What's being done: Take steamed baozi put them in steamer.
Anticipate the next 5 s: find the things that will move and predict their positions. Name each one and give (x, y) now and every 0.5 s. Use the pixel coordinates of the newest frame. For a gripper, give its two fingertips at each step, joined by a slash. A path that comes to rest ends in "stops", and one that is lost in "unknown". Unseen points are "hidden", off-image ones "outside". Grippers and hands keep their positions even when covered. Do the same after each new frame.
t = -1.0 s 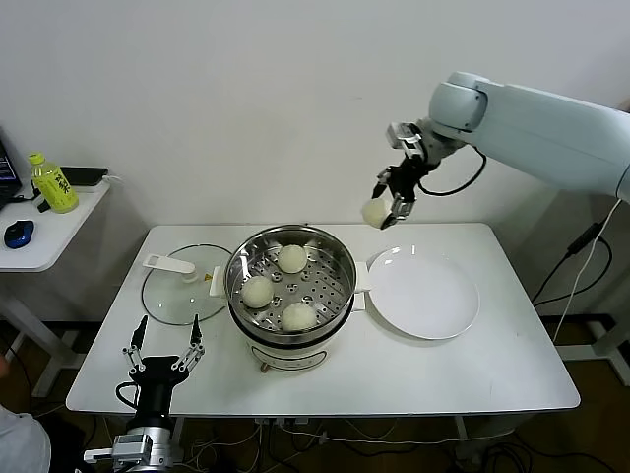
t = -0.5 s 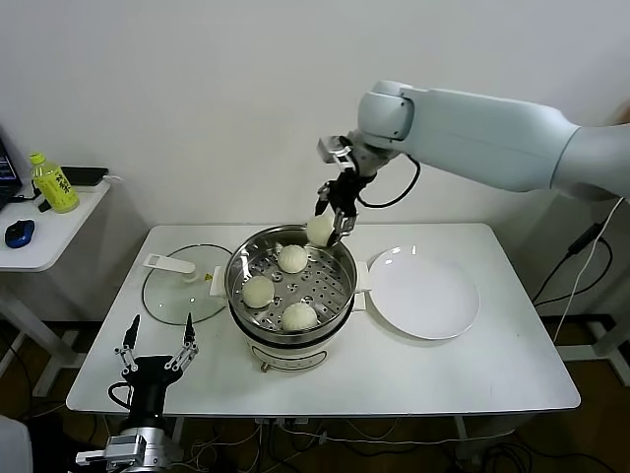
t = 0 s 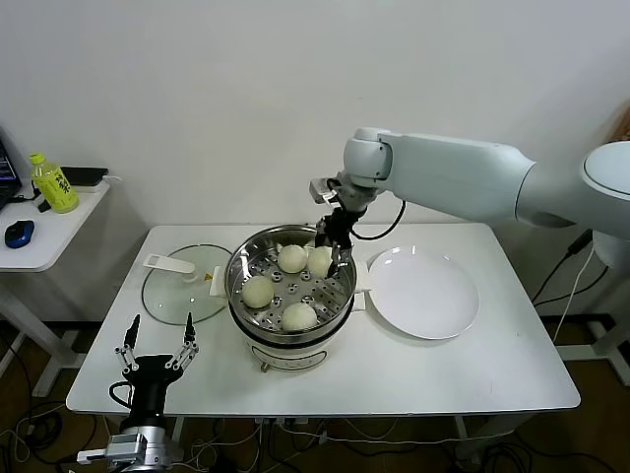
white baozi: (321, 261) (324, 275) (325, 280) stops
left gripper: (139, 314)/(190, 312) (140, 314)/(191, 312) (140, 315)/(191, 313) (140, 316)/(191, 314) (142, 317)/(193, 315) (145, 318)/(196, 316) (154, 319)/(204, 317) (156, 317)/(207, 315) (153, 318)/(203, 317) (149, 321)/(199, 320) (146, 323)/(195, 323)
right gripper: (317, 247)/(328, 278) (319, 260)/(331, 290) (318, 264)/(333, 295) (317, 260)/(332, 292) (312, 231)/(323, 264) (314, 204)/(320, 239) (344, 183)/(337, 220) (382, 178)/(359, 210) (416, 218)/(385, 241) (449, 268)/(413, 282) (475, 308)/(435, 314)

